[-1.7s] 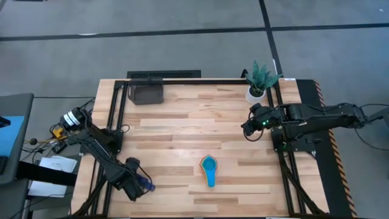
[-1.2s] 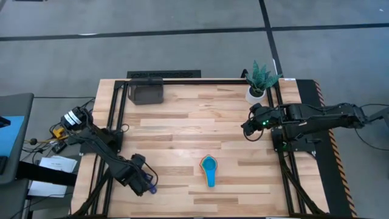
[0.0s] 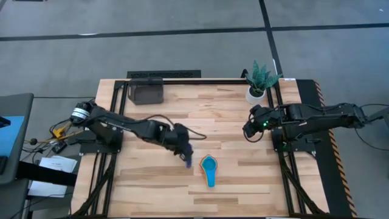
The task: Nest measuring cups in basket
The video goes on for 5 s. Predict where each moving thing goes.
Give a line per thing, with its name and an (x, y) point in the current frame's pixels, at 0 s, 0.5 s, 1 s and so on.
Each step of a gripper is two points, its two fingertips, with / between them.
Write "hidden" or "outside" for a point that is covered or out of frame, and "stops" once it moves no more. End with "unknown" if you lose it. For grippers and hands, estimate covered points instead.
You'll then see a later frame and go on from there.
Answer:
dark blue measuring cup: (188, 155) (203, 145) (209, 141) (209, 141) (208, 141) (208, 144) (209, 157) (209, 167) (210, 172) stops
robot's left gripper: (185, 146)/(185, 147) (192, 135)/(193, 136) (205, 126)/(209, 130) (208, 129)/(210, 132) (208, 132)/(210, 135) (208, 132)/(208, 133) (208, 134)/(208, 134) (204, 153)/(204, 153) (207, 161)/(207, 161) (207, 158)/(208, 159) (207, 158)/(208, 159)
robot's right gripper: (242, 129)/(245, 128) (245, 135)/(248, 134) (245, 137)/(248, 135) (246, 139)/(249, 137) stops

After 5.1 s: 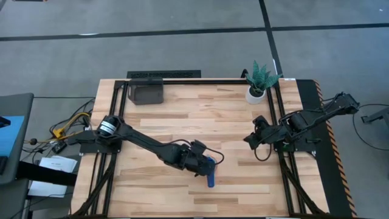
robot's left gripper: (207, 157)/(208, 158) (205, 158)/(207, 159) (193, 165)/(200, 170) (185, 173)/(191, 180) (192, 180)/(197, 186) (195, 177)/(199, 184) (197, 176)/(201, 183) (203, 173)/(206, 181) (202, 174)/(206, 181) (202, 172)/(206, 177) (199, 175)/(204, 180)
robot's right gripper: (244, 140)/(246, 139) (239, 145)/(241, 142) (225, 158)/(228, 154) (221, 168)/(226, 165) (217, 182)/(222, 177) (209, 186)/(214, 182) (208, 185)/(214, 180) (206, 182)/(212, 178) (213, 182)/(219, 177) (216, 179)/(222, 172) (210, 171)/(216, 166)

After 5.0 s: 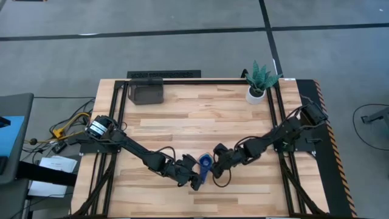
robot's left gripper: (199, 175)/(204, 180) (199, 173)/(204, 177) (200, 166)/(207, 171) (201, 170)/(208, 175) (198, 172)/(205, 176) (199, 172)/(210, 177) (200, 171)/(211, 177) (200, 164)/(212, 169) (201, 167)/(209, 172) stops
robot's right gripper: (210, 171)/(216, 166) (211, 173)/(217, 167) (224, 172)/(230, 165) (239, 164)/(245, 157) stops

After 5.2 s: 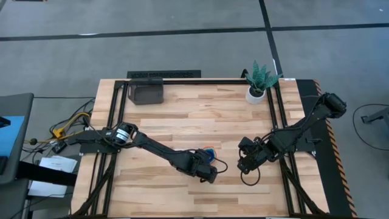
robot's left gripper: (202, 167)/(207, 170) (202, 167)/(207, 169) (203, 166)/(207, 168) (202, 166)/(207, 168) (199, 162)/(203, 165) (198, 167)/(202, 169) (196, 170)/(203, 173) (196, 167)/(203, 171) (182, 148)/(189, 154) (165, 139)/(170, 145) (166, 139)/(171, 145)
robot's right gripper: (239, 162)/(244, 155) (239, 162)/(244, 155) (239, 163)/(244, 155) (239, 163)/(245, 155) (239, 163)/(245, 155) (235, 166)/(240, 158) (227, 171)/(231, 165) (223, 168)/(227, 165) (209, 171)/(212, 169) (193, 173)/(197, 173) (195, 176)/(199, 175)

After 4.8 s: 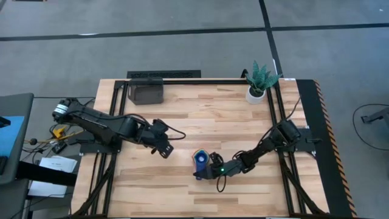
dark blue measuring cup: (201, 164) (200, 165) (190, 153) (180, 142) (170, 130) (168, 109) (170, 93) (157, 94) (146, 94) (148, 93) (152, 91)
stack of colorful measuring cups: (201, 162) (201, 163) (191, 152) (182, 141) (173, 130) (170, 108) (172, 92) (160, 93) (151, 93) (152, 92) (156, 90)
robot's left gripper: (164, 139)/(170, 145) (166, 140)/(172, 145) (166, 140)/(172, 145) (162, 128)/(168, 134) (151, 110)/(157, 116) (145, 97)/(150, 102) (145, 84)/(150, 86) (144, 83)/(150, 85) stops
robot's right gripper: (195, 175)/(199, 174) (196, 176)/(198, 175) (197, 176)/(198, 175) (186, 168)/(187, 167) (168, 144)/(169, 143) (165, 121)/(166, 121) (168, 107)/(169, 106) (155, 104)/(156, 104) (144, 104)/(145, 104) (144, 103)/(146, 103) (148, 100)/(149, 100)

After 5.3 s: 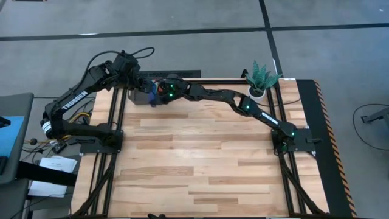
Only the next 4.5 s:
dark blue measuring cup: (153, 93) (154, 96) (156, 96) (150, 98) (149, 94) (145, 97) (146, 99) (147, 98) (150, 96) (151, 96)
stack of colorful measuring cups: (156, 92) (157, 95) (158, 94) (153, 97) (153, 94) (150, 96) (149, 98) (150, 97) (153, 95) (154, 96)
robot's right gripper: (149, 103)/(151, 103) (152, 106)/(154, 106) (154, 105)/(156, 105) (145, 106)/(147, 106) (146, 104)/(147, 104) (141, 106)/(142, 106) (141, 108)/(142, 109) (143, 105)/(144, 105) (145, 102)/(146, 103) (146, 101)/(147, 103)

